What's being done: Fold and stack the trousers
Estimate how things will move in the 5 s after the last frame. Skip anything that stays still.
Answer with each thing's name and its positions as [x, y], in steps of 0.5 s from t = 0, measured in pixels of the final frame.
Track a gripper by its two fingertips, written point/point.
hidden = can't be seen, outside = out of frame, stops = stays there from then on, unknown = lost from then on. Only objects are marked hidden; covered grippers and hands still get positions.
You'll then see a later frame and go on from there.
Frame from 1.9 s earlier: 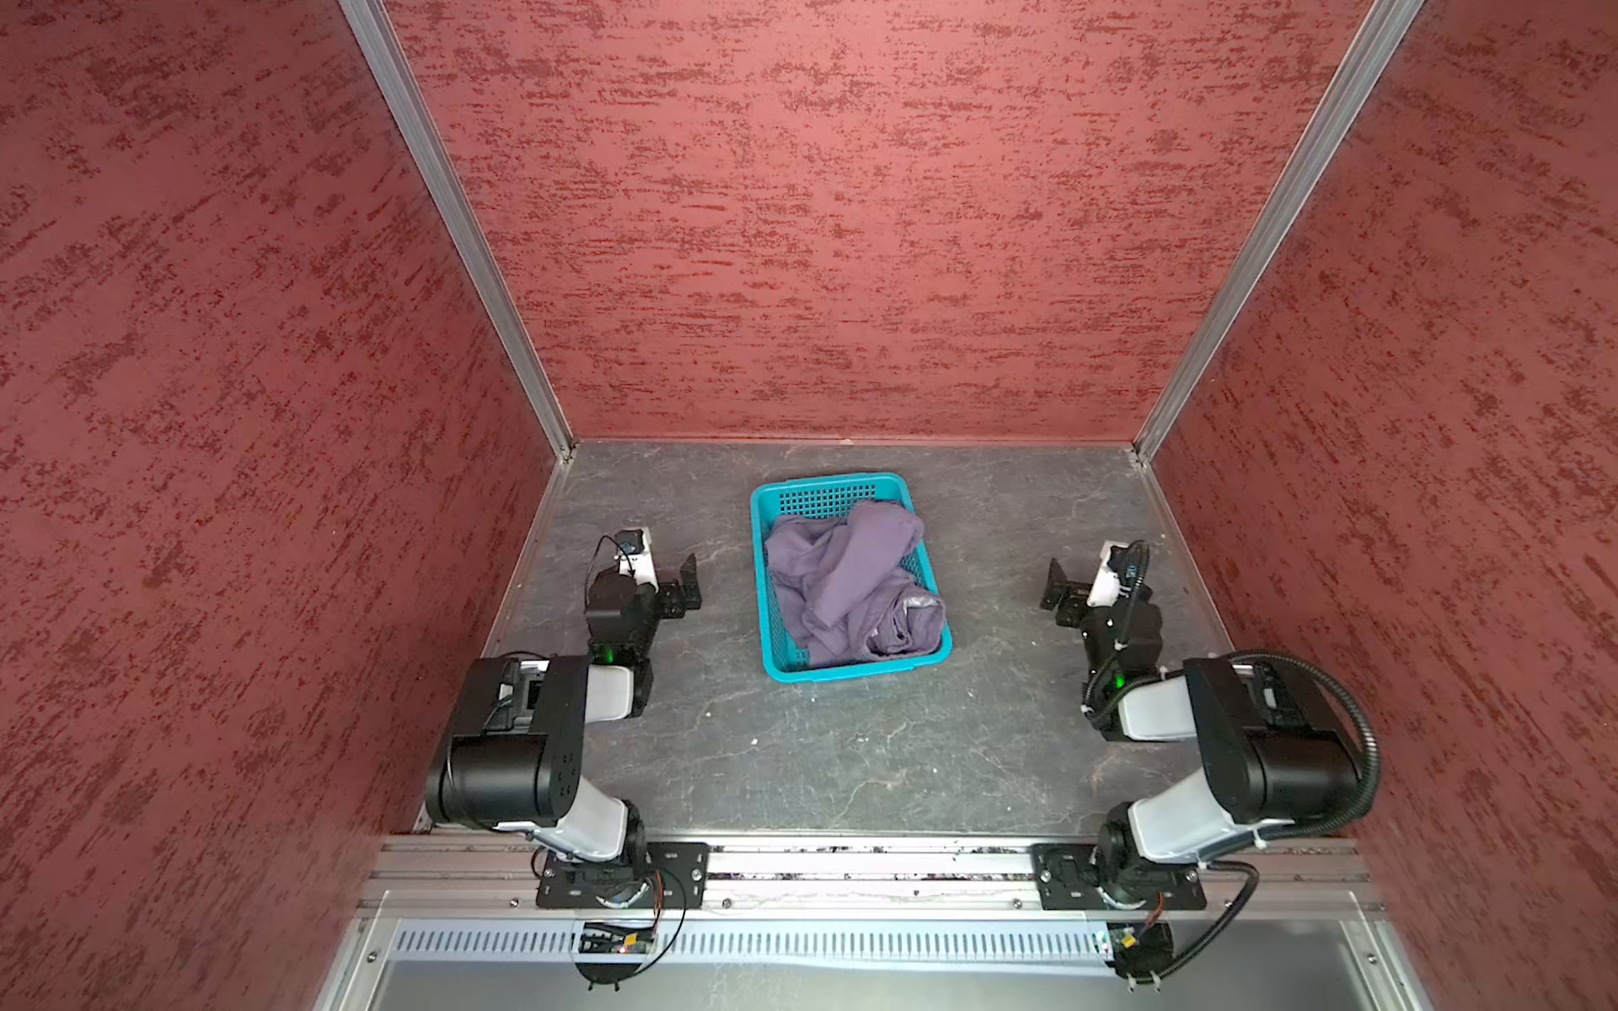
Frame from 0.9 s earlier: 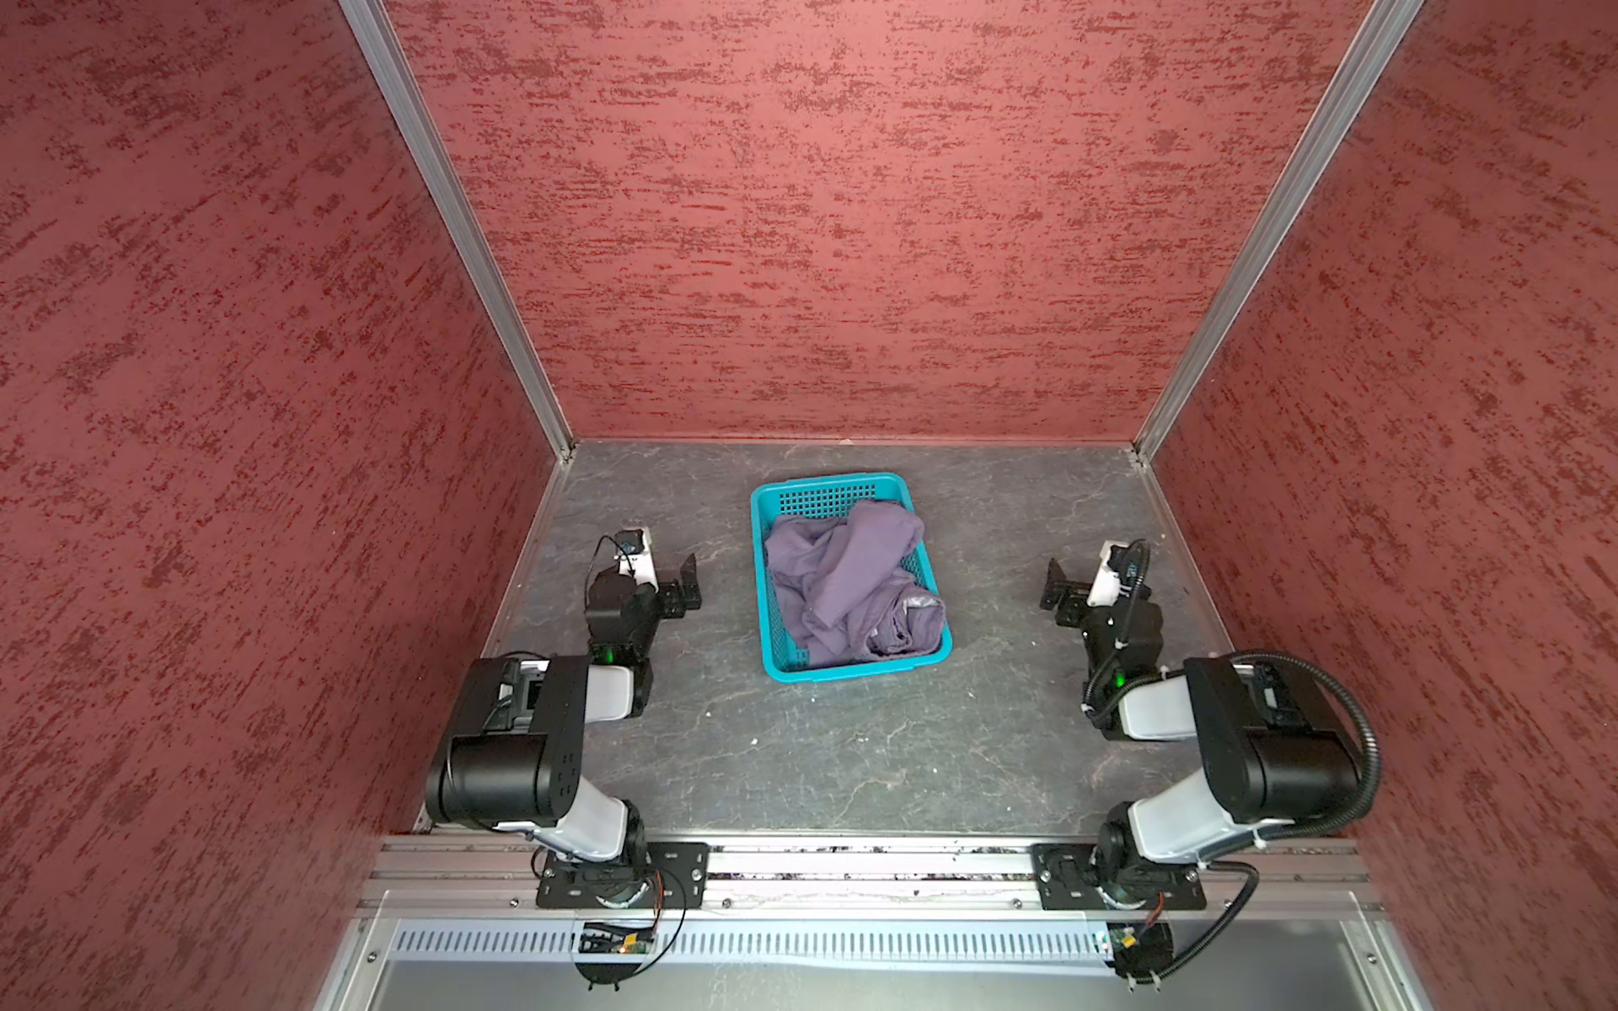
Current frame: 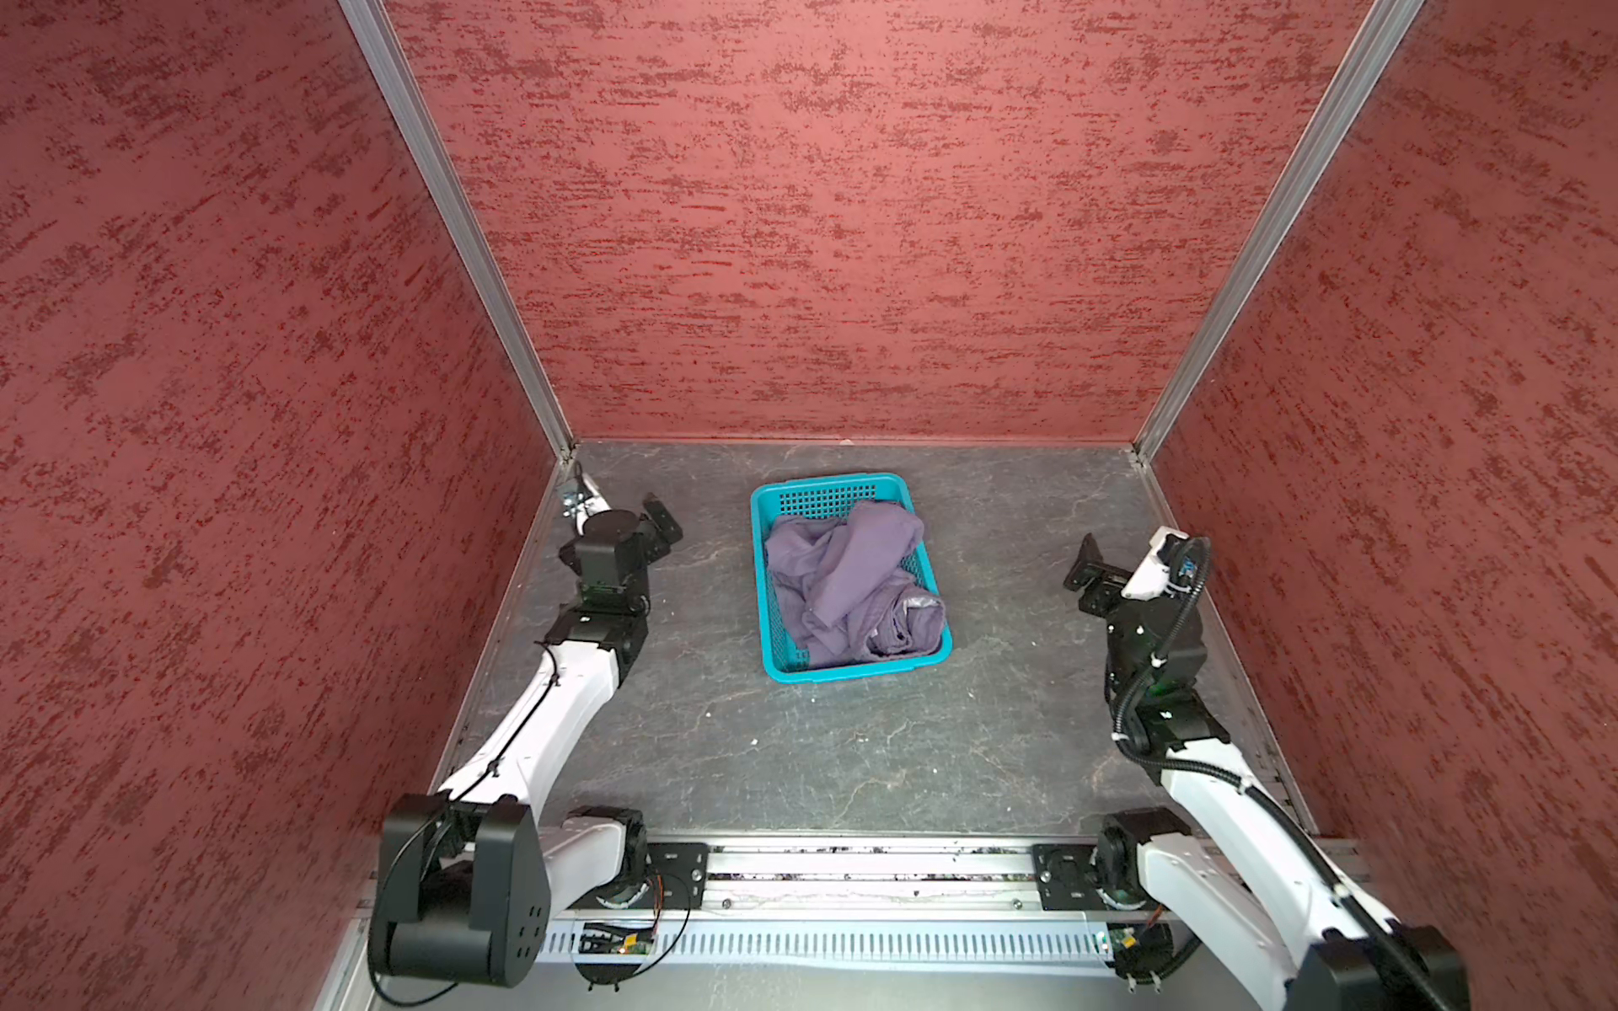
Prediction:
teal plastic basket: [849, 576] [849, 576] [849, 576] [882, 569] [916, 563] [939, 559] [949, 560] [976, 546] [1001, 533] stops
purple trousers: [852, 584] [852, 584] [852, 584] [883, 572] [914, 561] [935, 554] [939, 554] [962, 540] [984, 511] [941, 513] [858, 545]
robot's left gripper: [591, 529]/[649, 496] [612, 553]/[642, 519] [729, 561]/[738, 555] [757, 543]/[773, 533] [790, 564]/[814, 557] [765, 505]/[796, 495] [820, 557]/[853, 547] [890, 594]/[924, 582] [913, 591]/[946, 578] [866, 503]/[911, 487] [734, 541]/[781, 513]
robot's right gripper: [1086, 537]/[1154, 558] [1002, 562]/[1063, 567] [918, 556]/[919, 556] [897, 623]/[898, 623] [1001, 544]/[1001, 544] [918, 561]/[952, 563] [956, 561]/[1010, 573] [945, 529]/[995, 541] [995, 502]/[998, 503] [966, 380]/[972, 379] [726, 462]/[731, 458]

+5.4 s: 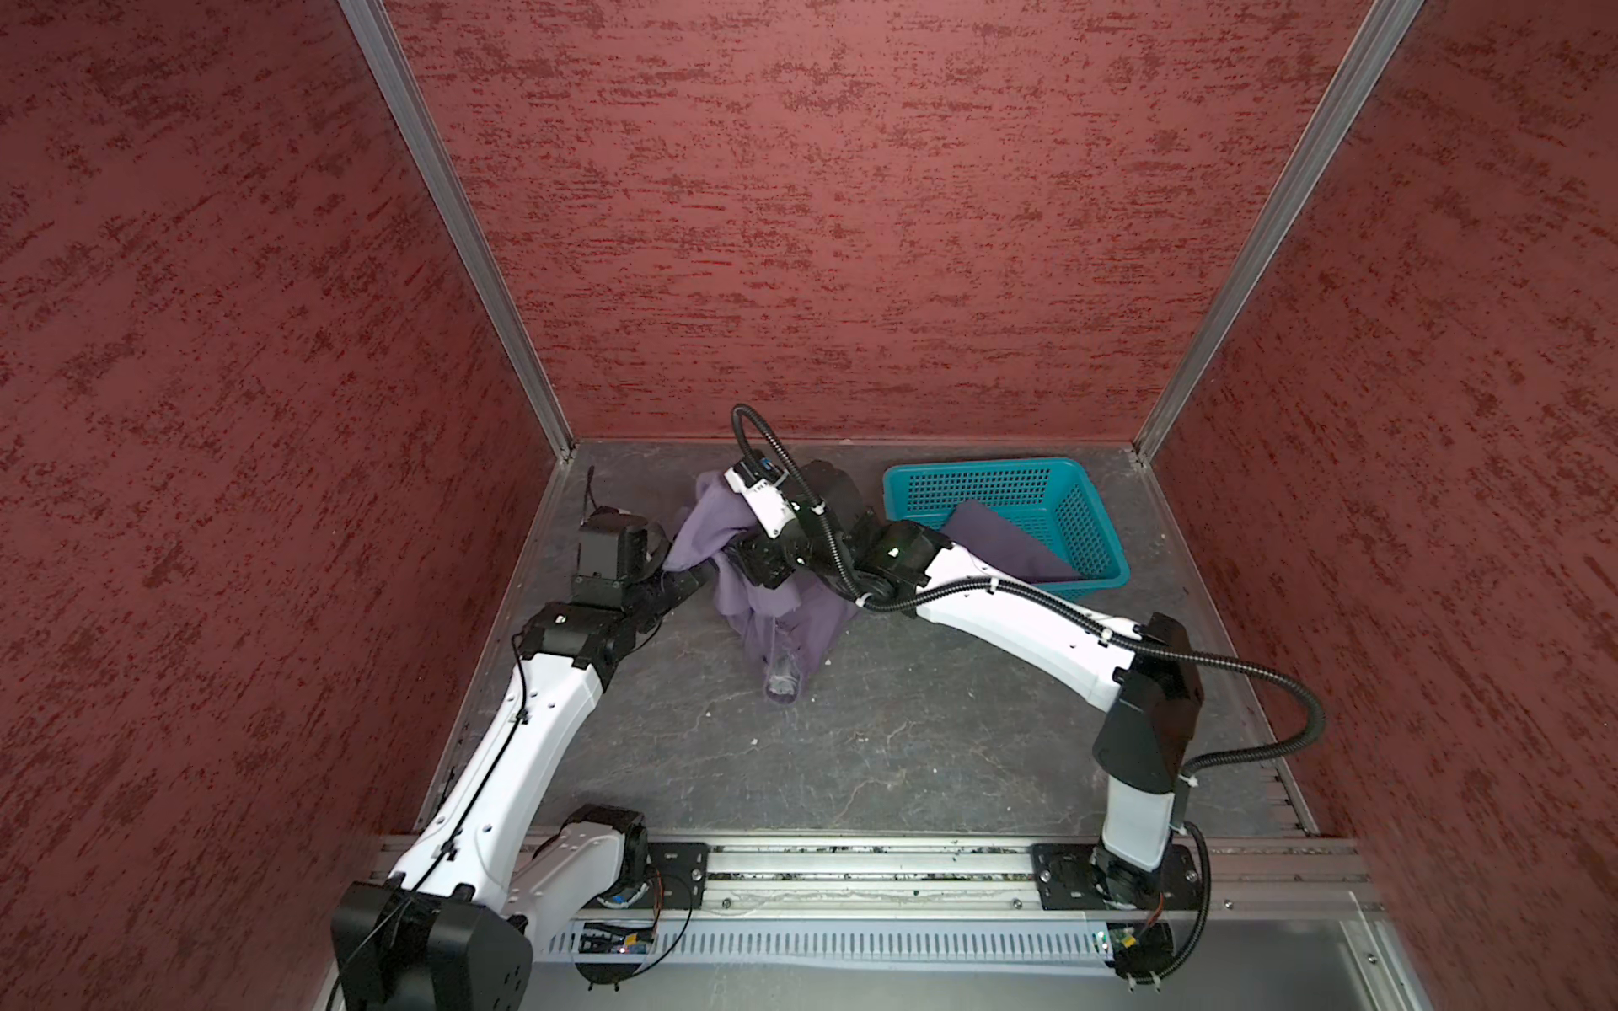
teal plastic basket: [1004, 526] [999, 529] [997, 531] [1005, 537] [1022, 556] [1023, 555] [1022, 547] [1026, 536] [1039, 513] [1039, 513] [1054, 511]
purple trousers: [791, 571] [813, 586] [830, 596] [834, 594] [828, 587] [791, 571] [780, 589] stops
robot's left gripper: [667, 586]/[712, 548] [737, 545]/[790, 519] [894, 547]/[953, 551] [891, 565]/[921, 571] [900, 542]/[903, 542] [720, 519]/[722, 518] [671, 594]/[707, 561] [753, 550]/[805, 525] [894, 549]/[899, 548] [882, 533]/[888, 531] [944, 562]/[950, 561]
robot's right gripper: [728, 544]/[760, 518] [920, 505]/[954, 505] [1011, 535]/[1024, 541] [1018, 537]/[1032, 544] [1013, 542]/[1025, 549] [991, 541]/[1003, 545] [934, 587]/[944, 587] [1015, 605]/[1029, 612] [1013, 565]/[1030, 569] [991, 571]/[994, 572] [1038, 591]/[1039, 591]

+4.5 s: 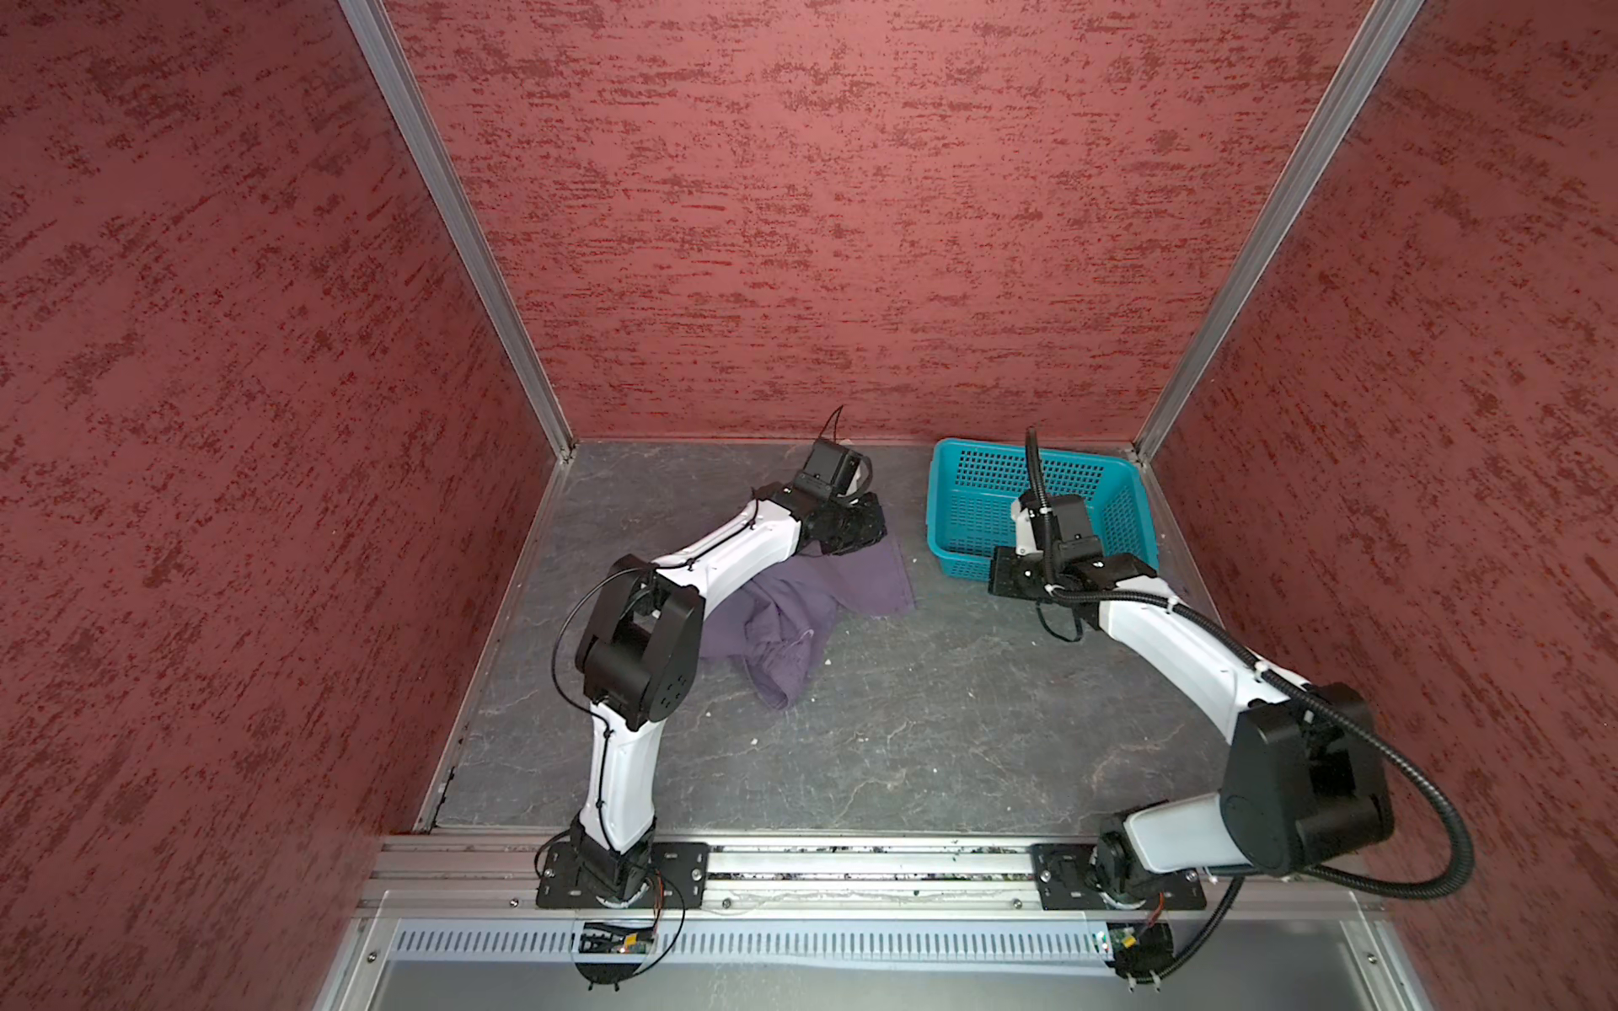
teal plastic basket: [1039, 513] [1054, 511] [1068, 499] [1074, 483] [1069, 468] stops
purple trousers: [789, 594] [781, 591] [781, 591] [781, 591] [785, 591] [788, 591] [785, 589] [774, 581] [793, 571] [814, 599] [767, 632]
robot's left gripper: [882, 533]/[888, 531] [944, 562]/[950, 561] [971, 530]/[978, 528] [960, 527]/[968, 524] [929, 549]/[939, 545] [848, 545]/[883, 532] [751, 638]/[810, 618] [767, 695]/[814, 680] [807, 598]/[810, 597] [702, 465]/[704, 464] [647, 483]/[649, 482]
robot's right gripper: [991, 571]/[994, 572] [1038, 591]/[1039, 591] [1061, 563]/[1061, 563] [1100, 547]/[1101, 547] [1099, 529]/[1103, 532] [1028, 544]/[1044, 555] [885, 585]/[933, 584] [818, 616]/[847, 608] [855, 609]/[905, 594] [873, 544]/[925, 526] [833, 537]/[868, 514]

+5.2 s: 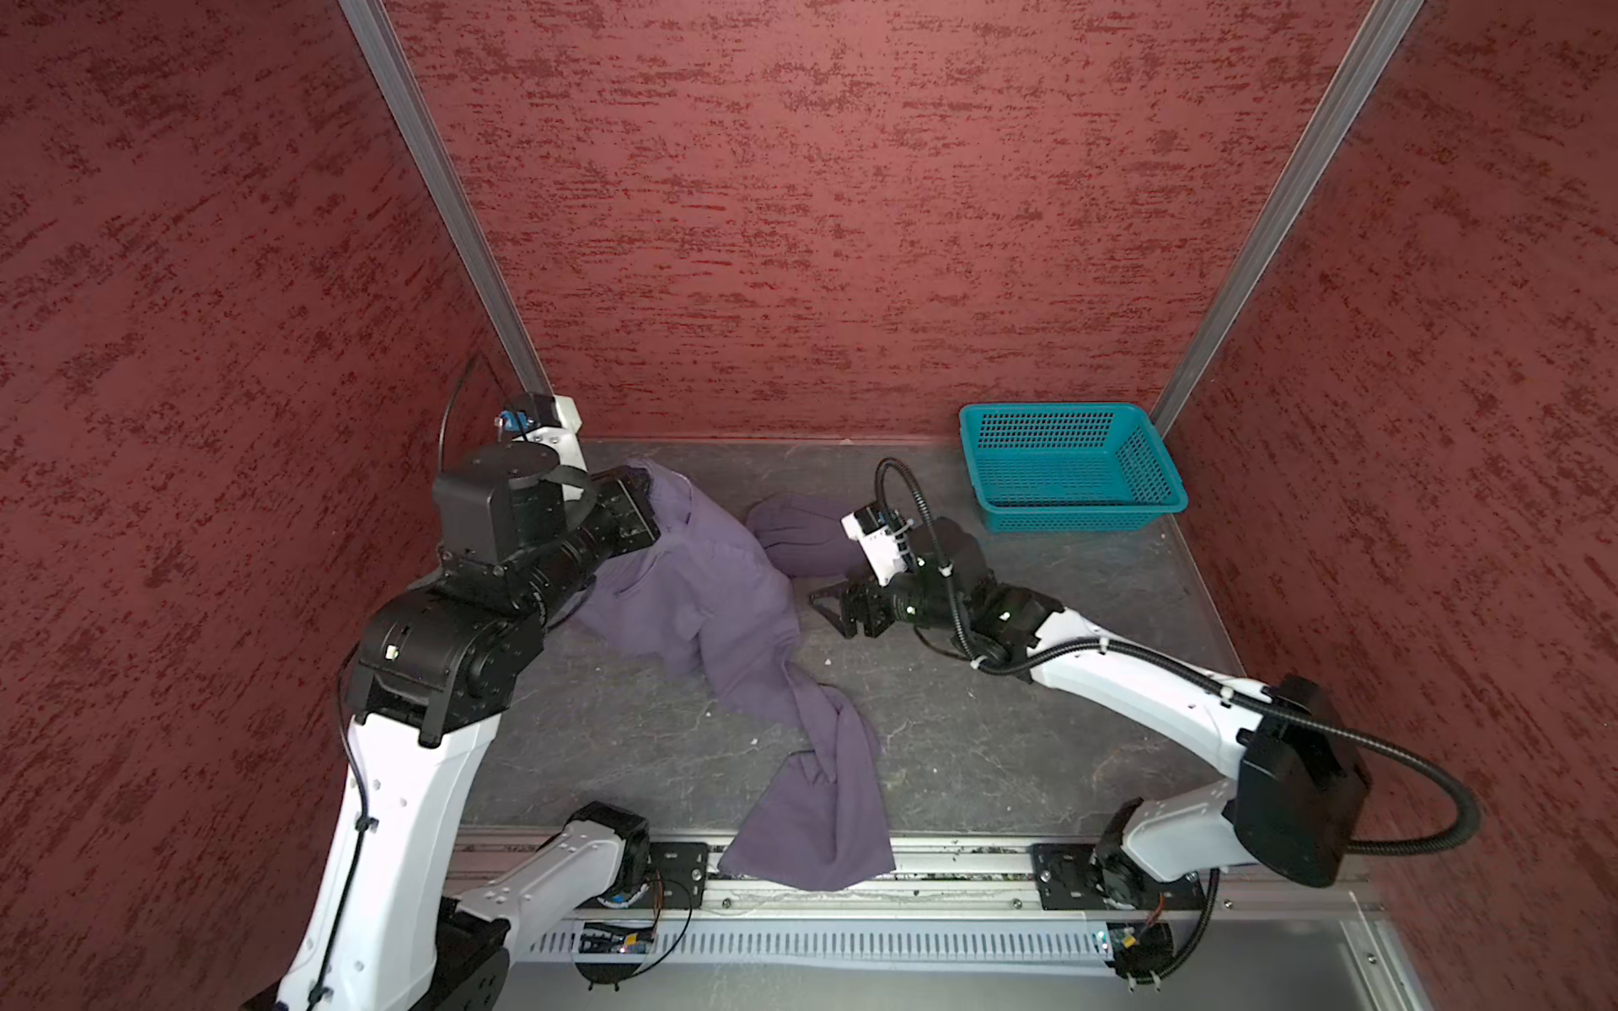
purple trousers: [748, 645] [718, 627] [693, 564] [690, 569] [692, 577] [698, 582] stops
robot's left gripper: [641, 475]/[643, 474] [604, 452]/[606, 451] [577, 451]/[580, 450] [560, 478]/[563, 477] [556, 500]/[558, 498] [557, 507]/[559, 505] [556, 515]/[557, 513] [552, 530]/[554, 529] [556, 524]/[558, 523] [578, 519]/[579, 517] [593, 510]/[594, 508]
robot's right gripper: [806, 602]/[842, 578] [827, 736]/[858, 713] [917, 529]/[920, 528] [922, 554]/[960, 548] [866, 610]/[905, 592] [894, 606]/[937, 594] [913, 604]/[917, 603] [904, 502]/[905, 502] [758, 597]/[792, 562] [658, 563]/[683, 514] [605, 582]/[626, 524]

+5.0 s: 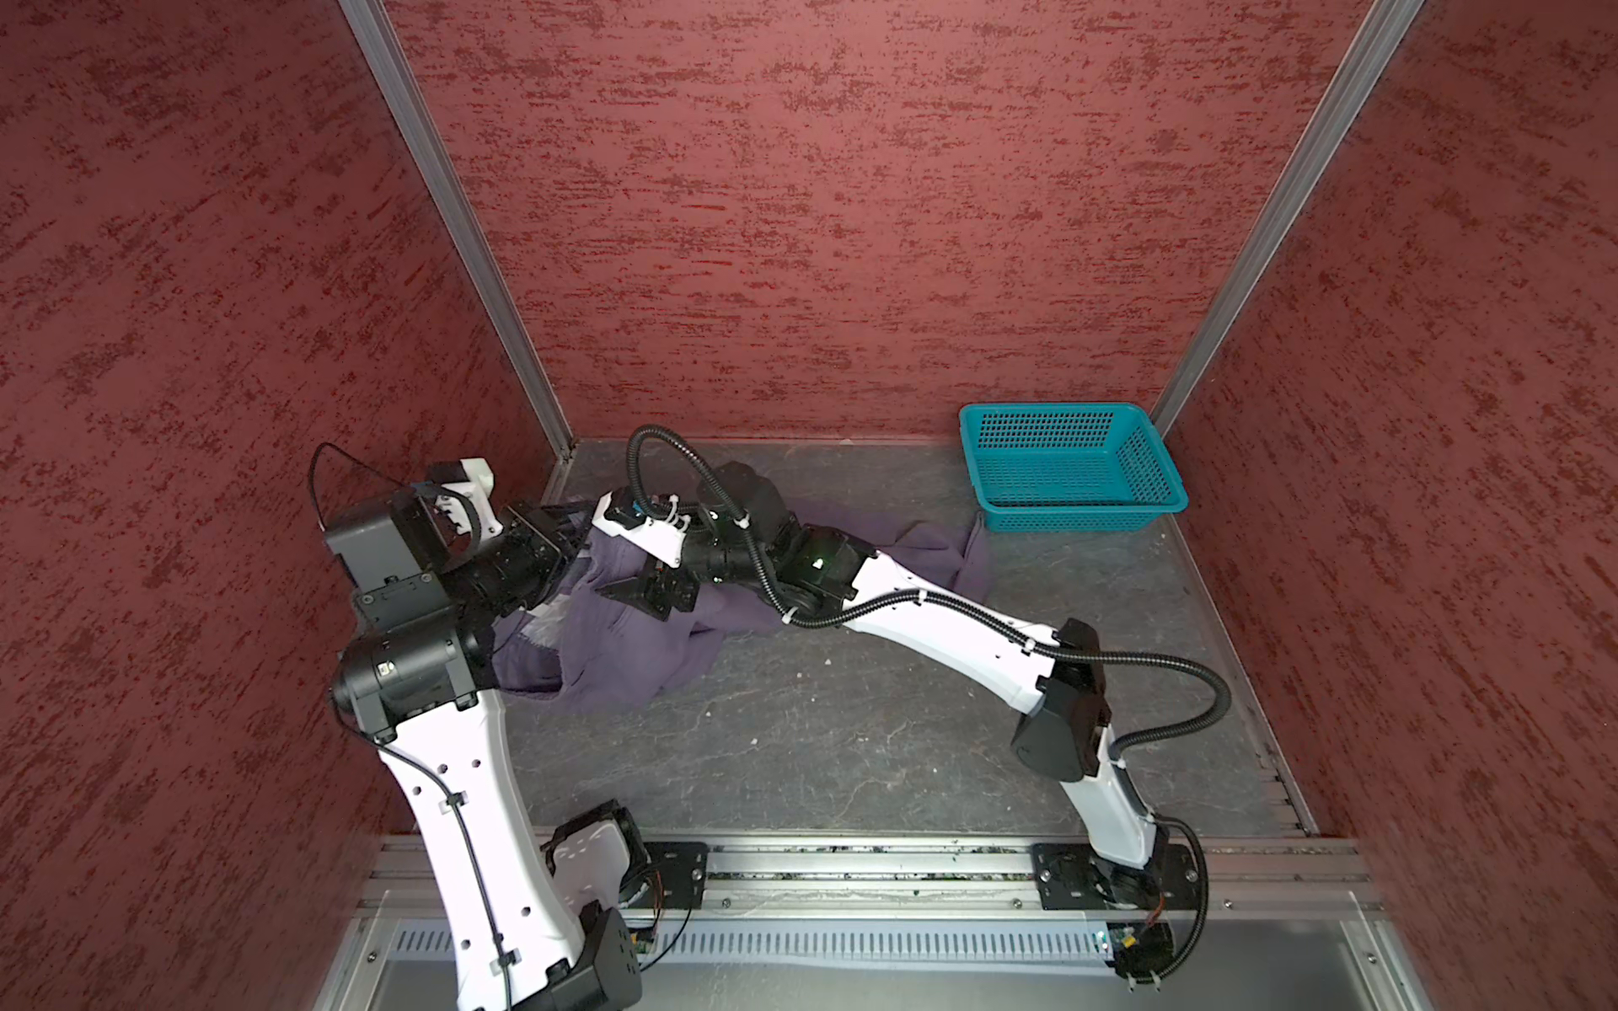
purple trousers: [705, 591] [709, 591] [754, 584] [765, 587] [765, 589] [766, 592] [766, 596] [782, 609] stops
robot's left gripper: [593, 510]/[594, 508] [590, 523]/[601, 494] [602, 541]/[619, 509] [687, 542]/[717, 522] [674, 538]/[711, 527] [670, 523]/[673, 522] [682, 514]/[684, 513] [670, 507]/[690, 491] [746, 542]/[782, 542] [722, 533]/[767, 532] [711, 534]/[762, 529]
robot's right gripper: [605, 582]/[626, 524] [636, 560]/[637, 558] [701, 512]/[702, 511] [688, 529]/[688, 528] [687, 525]/[688, 524] [689, 533]/[694, 523] [694, 534]/[694, 533] [739, 534]/[739, 533] [736, 520]/[737, 519] [729, 527]/[730, 526] [727, 532]/[727, 531]

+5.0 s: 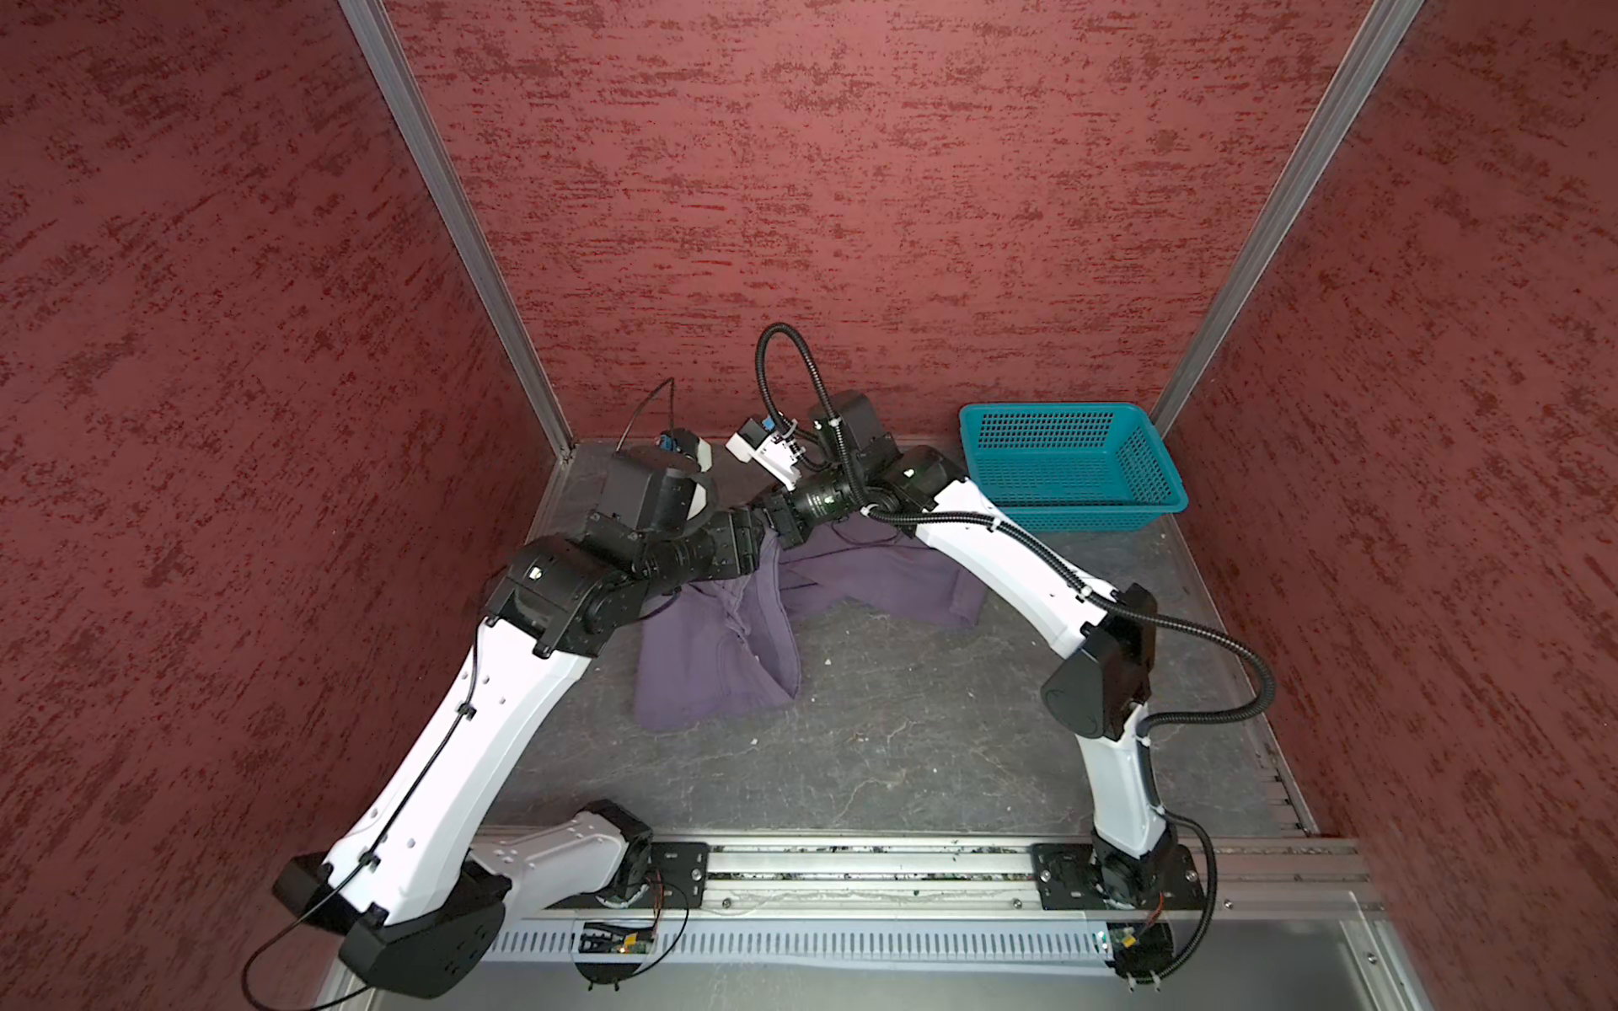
purple trousers: [784, 609] [781, 609] [779, 611] [769, 608] [760, 581] [764, 564] [761, 559] [751, 554] [776, 493] [816, 441] [806, 475]
robot's left gripper: [711, 534]/[762, 529] [711, 539]/[766, 532] [729, 539]/[732, 538] [682, 529]/[685, 528] [695, 448]/[698, 447] [664, 418]/[667, 417] [660, 408]/[662, 407] [647, 399]/[649, 397] [632, 385]/[633, 383] [623, 332]/[623, 330] [694, 323]/[695, 321]
robot's right gripper: [727, 532]/[727, 531] [724, 540]/[725, 539] [722, 546]/[724, 544] [709, 543]/[718, 531] [721, 564]/[742, 545] [764, 585]/[798, 557] [800, 603]/[820, 587] [779, 572]/[793, 564] [921, 416]/[921, 416] [1020, 410]/[1021, 410] [1062, 482]/[1062, 482]

